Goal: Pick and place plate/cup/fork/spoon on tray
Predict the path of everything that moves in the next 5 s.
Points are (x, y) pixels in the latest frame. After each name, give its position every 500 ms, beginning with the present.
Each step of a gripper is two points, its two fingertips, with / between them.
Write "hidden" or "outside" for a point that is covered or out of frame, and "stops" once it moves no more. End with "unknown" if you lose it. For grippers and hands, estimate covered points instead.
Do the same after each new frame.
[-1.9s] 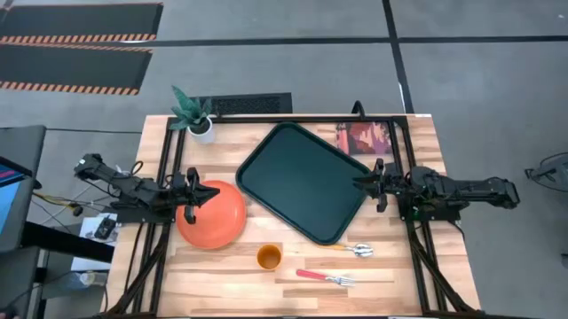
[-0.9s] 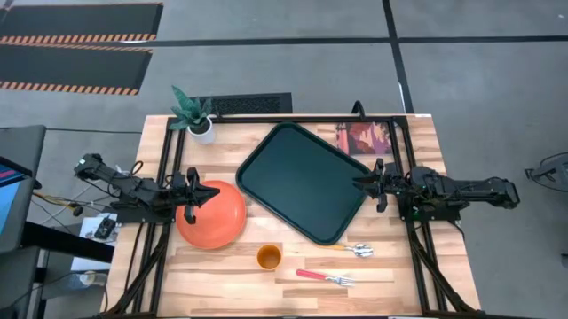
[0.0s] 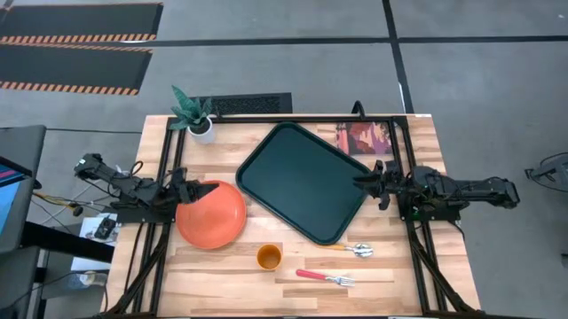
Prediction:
orange plate: (210, 214) (210, 214) (210, 214) (210, 214) (210, 214) (210, 214) (210, 214) (215, 210) (230, 202) (235, 198) (240, 171)
robot's left gripper: (219, 184)/(219, 184) (212, 169)/(211, 169) (199, 149)/(195, 152) (190, 157)/(200, 160) (188, 164)/(199, 167) (195, 181)/(206, 186) (200, 180)/(210, 185) (202, 183)/(211, 187) (207, 190)/(207, 190) (206, 189)/(206, 189) (210, 170)/(210, 170)
robot's right gripper: (353, 182)/(353, 177) (355, 175)/(354, 173) (377, 148)/(373, 141) (327, 163)/(333, 156) (264, 195)/(271, 188) (266, 196)/(273, 188) (284, 188)/(292, 179) (284, 195)/(292, 184) (284, 194)/(292, 184) (305, 191)/(316, 182) (365, 219)/(369, 216)

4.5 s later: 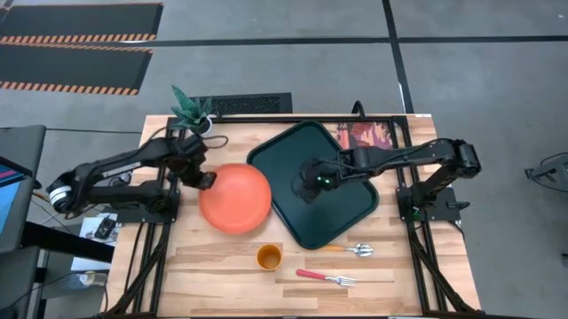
orange plate: (235, 198) (240, 171) (243, 170) (246, 169) (246, 170) (246, 169) (249, 166) (260, 159) (273, 154) (277, 150) (280, 144)
robot's left gripper: (206, 189)/(206, 189) (210, 170)/(210, 170) (214, 168)/(214, 168) (216, 167)/(216, 167) (216, 167)/(216, 167) (216, 165)/(216, 165) (217, 163)/(217, 163) (229, 153)/(229, 153) (247, 153)/(247, 153) (246, 149)/(246, 149) (250, 145)/(250, 145)
robot's right gripper: (305, 191)/(316, 182) (365, 219)/(369, 216) (370, 220)/(371, 219) (372, 200)/(374, 200) (356, 178)/(357, 177) (334, 216)/(335, 215) (362, 206)/(363, 205) (328, 177)/(329, 176) (309, 155)/(320, 153) (312, 162)/(323, 159) (300, 165)/(312, 162)

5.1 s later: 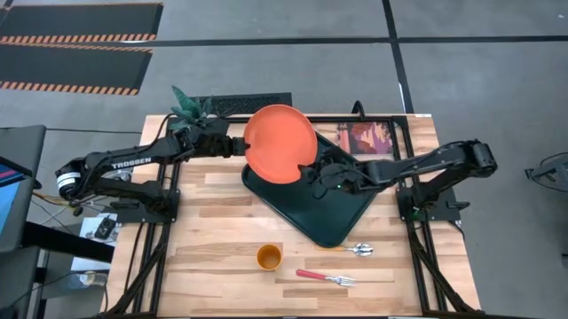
orange plate: (280, 144) (286, 143) (294, 157) (285, 169) (283, 171) stops
robot's left gripper: (250, 145)/(250, 145) (250, 146)/(251, 147) (244, 145)/(251, 145) (239, 128)/(242, 130) (235, 124)/(238, 125) (235, 124)/(238, 125) (234, 124)/(238, 126) (235, 140)/(238, 143) (234, 155)/(236, 160) stops
robot's right gripper: (297, 165)/(308, 162) (311, 156)/(312, 156) (329, 162)/(329, 162) (306, 176)/(306, 176) (306, 176)/(309, 176) (305, 171)/(314, 173) (312, 173)/(321, 171) (304, 217)/(310, 209) (284, 223)/(289, 215) (269, 238)/(274, 228) (269, 243)/(274, 232)

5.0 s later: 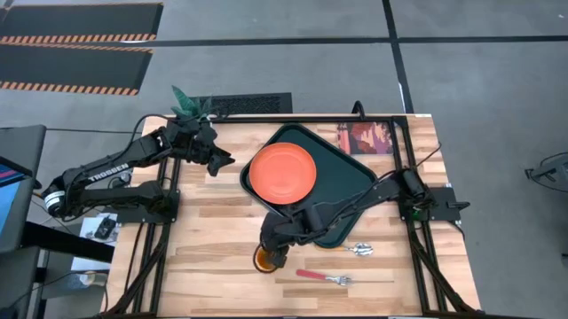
yellow-orange cup: (269, 257) (270, 257) (271, 257) (273, 239) (299, 150) (299, 129) (302, 121) (308, 135) stops
robot's left gripper: (231, 155)/(234, 160) (230, 155)/(234, 159) (230, 154)/(234, 159) (229, 153)/(233, 158) (229, 153)/(233, 157) (228, 151)/(232, 155) (225, 145)/(231, 147) stops
robot's right gripper: (269, 243)/(274, 232) (269, 248)/(273, 238) (271, 251)/(274, 243) (276, 226)/(276, 226) (303, 141)/(303, 141) (301, 125)/(301, 124) (306, 112)/(306, 112) (311, 129)/(311, 128) (308, 130)/(310, 129) (307, 130)/(311, 127) (326, 126)/(334, 120)

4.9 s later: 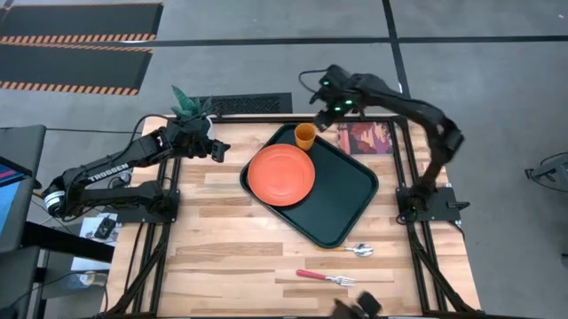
pink-handled fork: (325, 277) (325, 277) (325, 277) (325, 277) (325, 277) (325, 277) (325, 277) (325, 277) (326, 277) (327, 292) (328, 301)
robot's right gripper: (318, 123)/(326, 116) (339, 180)/(349, 173) (341, 260)/(354, 259) (344, 259)/(357, 259) (332, 256)/(339, 260) (346, 273)/(355, 275) (346, 285)/(355, 285) (349, 284)/(358, 284) (348, 287)/(357, 286) (344, 284)/(350, 284) (334, 297)/(341, 297)

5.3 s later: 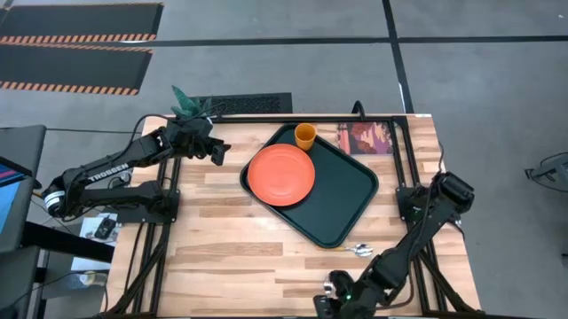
pink-handled fork: (328, 301) (328, 301) (328, 301) (328, 301) (328, 301) (328, 301) (325, 300) (325, 269) (325, 239) (326, 209) (329, 214)
robot's right gripper: outside outside (335, 298)/(344, 290) (329, 285)/(335, 268) (328, 283)/(329, 265) (328, 285)/(329, 268) (327, 275)/(327, 274) (325, 261)/(325, 261) (330, 235)/(330, 235) (339, 193)/(339, 193) (340, 187)/(340, 187)

